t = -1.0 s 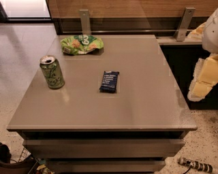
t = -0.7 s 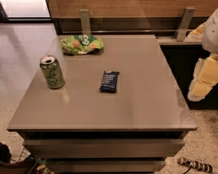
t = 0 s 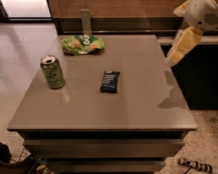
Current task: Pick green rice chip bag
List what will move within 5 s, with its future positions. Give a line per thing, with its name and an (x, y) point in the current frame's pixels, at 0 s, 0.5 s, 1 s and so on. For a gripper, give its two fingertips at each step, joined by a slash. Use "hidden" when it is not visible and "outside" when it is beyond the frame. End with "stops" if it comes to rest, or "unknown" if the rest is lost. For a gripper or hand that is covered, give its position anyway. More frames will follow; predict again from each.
robot gripper with yellow fingers: (169, 64)/(174, 12) (145, 48)/(154, 3) (117, 39)/(131, 1) (110, 36)/(127, 0) (103, 33)/(120, 0) (92, 36)/(109, 7) (84, 40)/(100, 14) (78, 45)/(93, 20) (73, 50)/(87, 27) (73, 51)/(84, 31) (72, 52)/(79, 36)

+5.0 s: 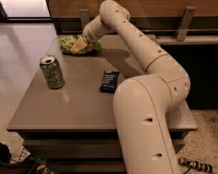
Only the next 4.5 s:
green rice chip bag: (80, 45) (77, 44) (76, 44) (76, 44) (76, 44) (76, 44) (76, 44) (79, 42) (85, 35) (93, 26)
robot gripper with yellow fingers: (72, 52)/(79, 36) (73, 50)/(77, 40) (73, 49)/(76, 41) (73, 49)/(76, 41) (73, 49)/(76, 41) (73, 49)/(76, 41) (73, 49)/(76, 41) (76, 46)/(78, 39) (83, 38)/(85, 31) (91, 30)/(94, 22)

